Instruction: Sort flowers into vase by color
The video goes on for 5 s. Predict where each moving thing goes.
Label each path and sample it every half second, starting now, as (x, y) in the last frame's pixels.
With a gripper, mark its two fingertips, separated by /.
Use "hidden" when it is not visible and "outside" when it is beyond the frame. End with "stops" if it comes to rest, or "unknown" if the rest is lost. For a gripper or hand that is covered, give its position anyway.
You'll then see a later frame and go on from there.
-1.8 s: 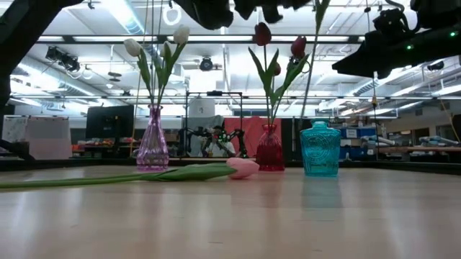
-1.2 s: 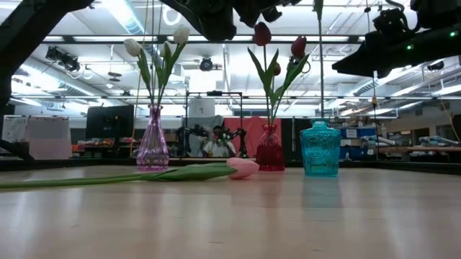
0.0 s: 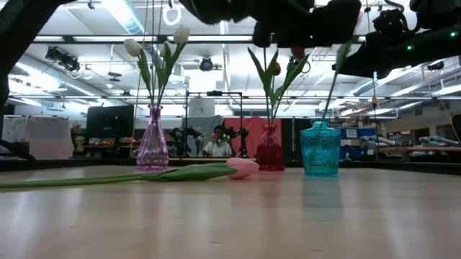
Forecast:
pink tulip: (163, 175) (163, 175) (163, 175) (170, 174) (199, 162) (295, 95) (328, 33) (326, 20) (324, 22) (324, 30) (327, 43)
robot's left gripper: (319, 40)/(334, 39) (306, 92)/(322, 88) (222, 141)/(232, 143) (218, 168)/(224, 173) (247, 169)/(249, 169) (339, 70)/(341, 69) outside outside outside outside outside
robot's right gripper: (334, 68)/(338, 71) (333, 66)/(337, 70) (333, 66)/(337, 70) (333, 65)/(337, 69) (333, 65)/(337, 69) (334, 68)/(338, 71) (337, 77)/(344, 77) (336, 75)/(341, 76) stops

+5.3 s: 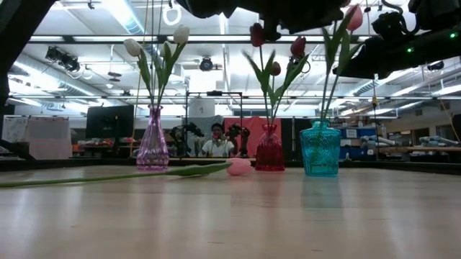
pink tulip: (331, 55) (351, 58) (349, 58) stops
pink tulip: (157, 173) (157, 173) (157, 173) (198, 140) (238, 108) (274, 77) (301, 52) (326, 28) (323, 43) (328, 58) (329, 61)
robot's left gripper: (334, 17)/(343, 12) (316, 28)/(338, 22) (238, 124)/(258, 125) (212, 166)/(226, 171) (237, 162)/(238, 162) (322, 35)/(323, 34) outside outside (329, 2)/(330, 1) (324, 38)/(333, 31) outside
robot's right gripper: (334, 71)/(339, 73) (334, 73)/(339, 74) (331, 70)/(335, 72) (331, 70)/(334, 73) (331, 70)/(334, 73) (331, 71)/(334, 73) (331, 71)/(334, 73) (331, 72)/(334, 74) (331, 72)/(334, 74) (333, 74)/(336, 76) (349, 65)/(353, 70)

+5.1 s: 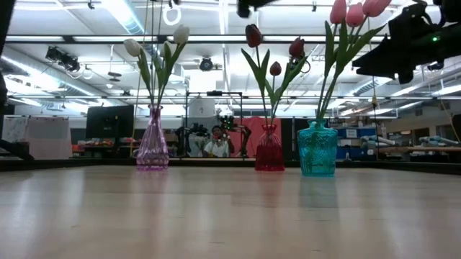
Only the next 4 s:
robot's left gripper: outside outside (153, 23)/(149, 9) (130, 17)/(123, 4) (116, 22)/(105, 6) (118, 37)/(107, 19) stops
robot's right gripper: (352, 65)/(356, 71) (353, 71)/(356, 79) (351, 78)/(354, 86) (351, 69)/(351, 82) stops

